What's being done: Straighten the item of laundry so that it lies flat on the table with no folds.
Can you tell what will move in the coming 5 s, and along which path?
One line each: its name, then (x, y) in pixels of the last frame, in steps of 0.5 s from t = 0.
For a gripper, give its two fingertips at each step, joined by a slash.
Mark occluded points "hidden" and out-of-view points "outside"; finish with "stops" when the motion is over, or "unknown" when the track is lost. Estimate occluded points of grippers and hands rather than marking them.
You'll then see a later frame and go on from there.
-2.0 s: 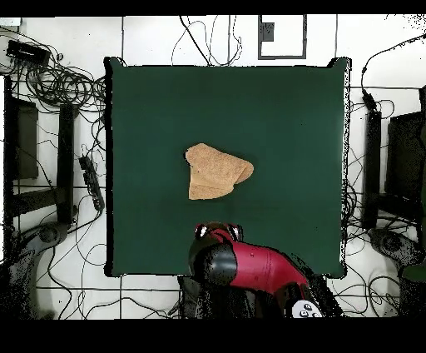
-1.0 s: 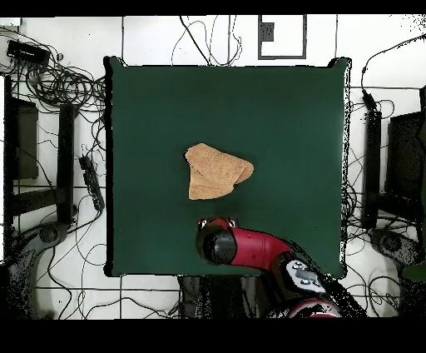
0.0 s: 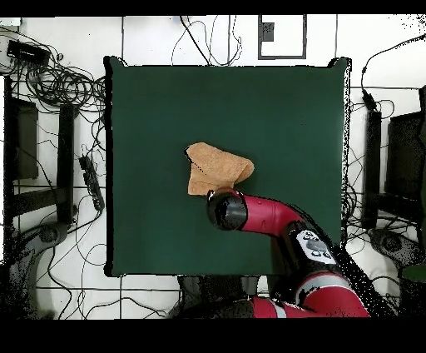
orange towel: (216, 170) (218, 164) (220, 159) (220, 155) (220, 151) (220, 150) (221, 150) (222, 150) (222, 150) (221, 156) (211, 177)
gripper: (218, 196)/(231, 196) (216, 188)/(229, 187) (219, 180)/(233, 179) (221, 171)/(235, 171) (219, 165)/(232, 165) (216, 163)/(229, 163) (217, 162)/(229, 162) (220, 162)/(228, 162) (224, 161)/(224, 161) (223, 173)/(223, 173) (221, 194)/(221, 194)

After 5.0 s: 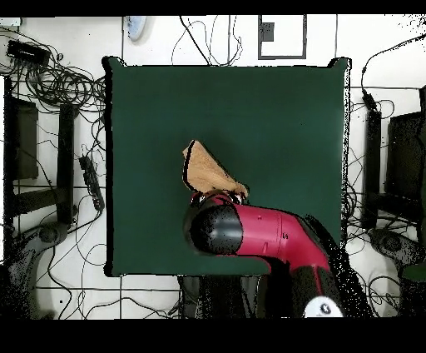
orange towel: (211, 177) (212, 184) (218, 180) (230, 167) (235, 151) (241, 141) stops
gripper: (221, 194)/(221, 194) (215, 206)/(216, 206) (224, 199)/(225, 199) (239, 185)/(239, 185) (244, 170)/(244, 170) (236, 172)/(242, 173) (225, 180)/(240, 183) (220, 186)/(236, 188) (217, 174)/(233, 176) (216, 168)/(230, 170) (213, 159)/(226, 160)

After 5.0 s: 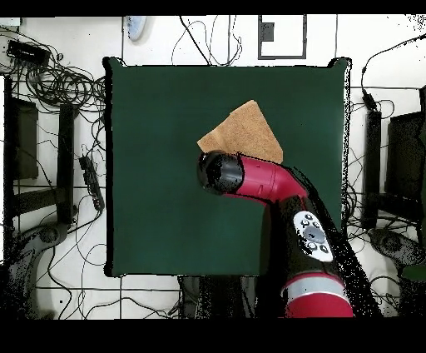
gripper: (210, 155)/(224, 156) (197, 140)/(210, 139) (187, 122)/(201, 122) (193, 125)/(206, 124) (201, 120)/(214, 120) (208, 111)/(222, 111) (219, 112)/(232, 112) (220, 122)/(233, 123) (217, 132)/(230, 133) stops

